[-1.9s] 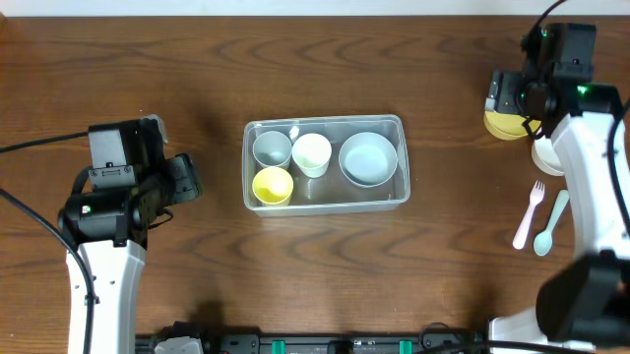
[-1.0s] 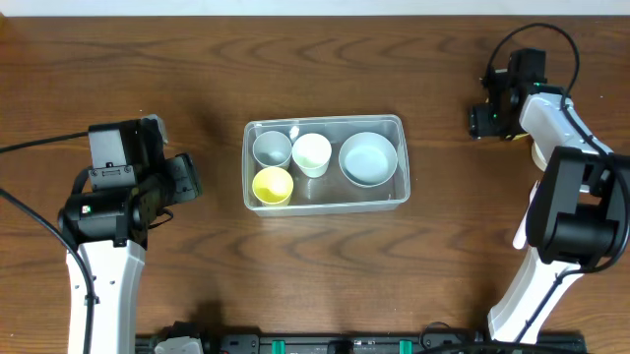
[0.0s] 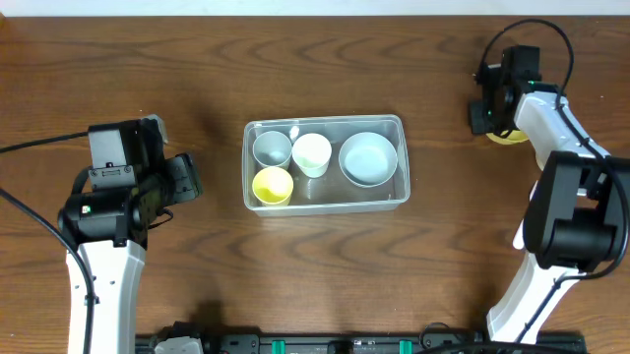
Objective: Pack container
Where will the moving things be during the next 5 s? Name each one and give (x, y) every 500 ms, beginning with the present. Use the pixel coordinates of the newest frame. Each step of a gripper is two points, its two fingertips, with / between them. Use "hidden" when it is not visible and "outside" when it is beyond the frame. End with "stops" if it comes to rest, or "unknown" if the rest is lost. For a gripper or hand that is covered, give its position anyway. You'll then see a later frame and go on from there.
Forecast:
yellow bowl: (511, 119) hidden hidden (368, 161) stops
white bowl: hidden (566, 152) (566, 152) (566, 152) (566, 152) (566, 152) (566, 152) (566, 154) (559, 144) (549, 126) hidden
robot's right gripper: (483, 120)/(483, 120) (424, 106)/(424, 106) (361, 142)/(361, 141) (347, 158)/(353, 153) (344, 155)/(353, 148) (478, 84)/(511, 88) (544, 130)/(572, 141) (530, 153)/(555, 163) (541, 159)/(542, 160) (527, 132)/(528, 132) (405, 111)/(407, 111)

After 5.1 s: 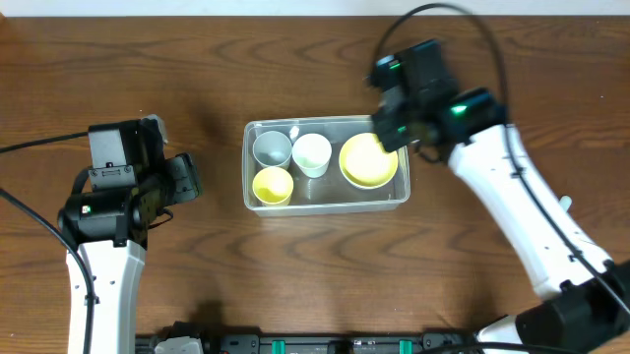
robot's right gripper: (383, 121)/(385, 120) (354, 150)/(356, 148) (349, 153)/(360, 146) (372, 132)/(386, 127) (535, 118)/(569, 135) (528, 164)/(559, 181) (527, 176)/(557, 193) (518, 183)/(549, 200) (519, 184)/(544, 198) (525, 189)/(537, 196) (526, 190)/(535, 195)

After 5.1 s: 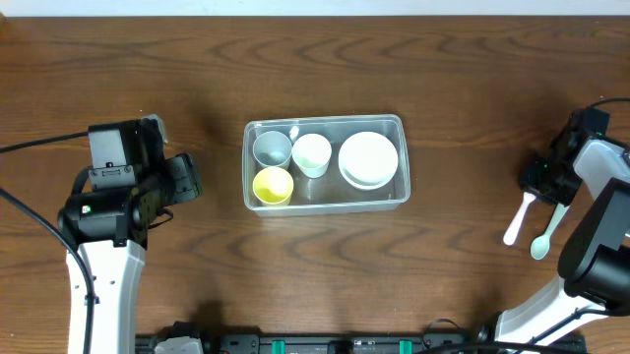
pink fork: (522, 211) (497, 143) (396, 137) hidden hidden hidden (360, 170) (359, 174) (358, 176) (356, 175) (352, 176)
robot's right gripper: (526, 189)/(535, 194) (504, 125)/(513, 128) (362, 123)/(369, 114) (324, 172)/(326, 162) (322, 186)/(327, 159) (322, 186)/(328, 158) (343, 185)/(352, 151) (351, 192)/(353, 158) (343, 184)/(346, 153) (342, 180)/(344, 150) (336, 181)/(336, 155)

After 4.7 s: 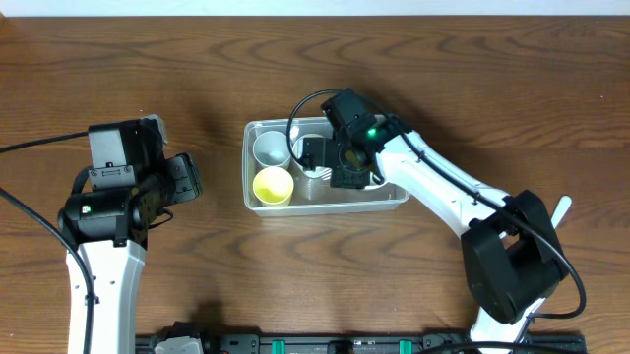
pink fork: (354, 175) (350, 177) (350, 178) (350, 178) hidden hidden hidden (345, 180) (338, 189) stops
robot's right gripper: (339, 180)/(340, 149) (338, 180)/(338, 162) (338, 177)/(338, 165) (342, 171)/(342, 165) (342, 167)/(342, 163) (340, 156)/(340, 153) (343, 155)/(344, 154) (334, 186)/(335, 183) (328, 175)/(335, 162) (440, 115)/(456, 114) (423, 153)/(437, 153)

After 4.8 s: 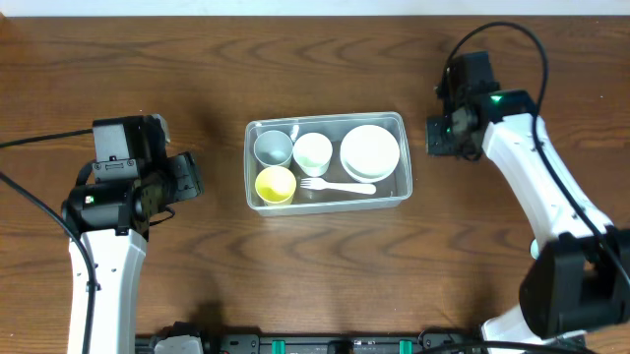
robot's right gripper: (433, 143)/(449, 143) (413, 171)/(429, 170) (401, 175)/(416, 174) (397, 170)/(411, 168) (499, 123)/(532, 136) (563, 183)/(603, 221) (532, 207)/(571, 237) (527, 213)/(565, 241) (524, 215)/(561, 242) (525, 216)/(562, 243) (534, 222)/(556, 238)

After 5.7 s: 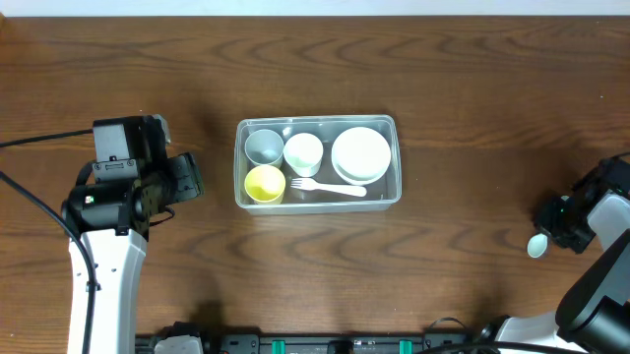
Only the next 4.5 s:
mint green spoon: (548, 227) (543, 223) (466, 163) (379, 134) (330, 168) (324, 190) (321, 202) stops
robot's left gripper: (164, 178)/(196, 170) (164, 178)/(196, 170) (164, 178)/(196, 170) (165, 182)/(197, 174) (165, 182)/(197, 174) (165, 182)/(196, 174) (163, 175)/(195, 167) (139, 135)/(192, 122) (147, 136)/(202, 129) (157, 188)/(215, 186)
robot's right gripper: (543, 228)/(549, 232) (543, 227)/(546, 229) (517, 126)/(521, 126) (358, 144)/(359, 140) (333, 174)/(333, 171) (334, 191)/(336, 169) (326, 169)/(349, 132) (457, 62)/(511, 58) (474, 93)/(525, 98) (467, 161)/(520, 166)

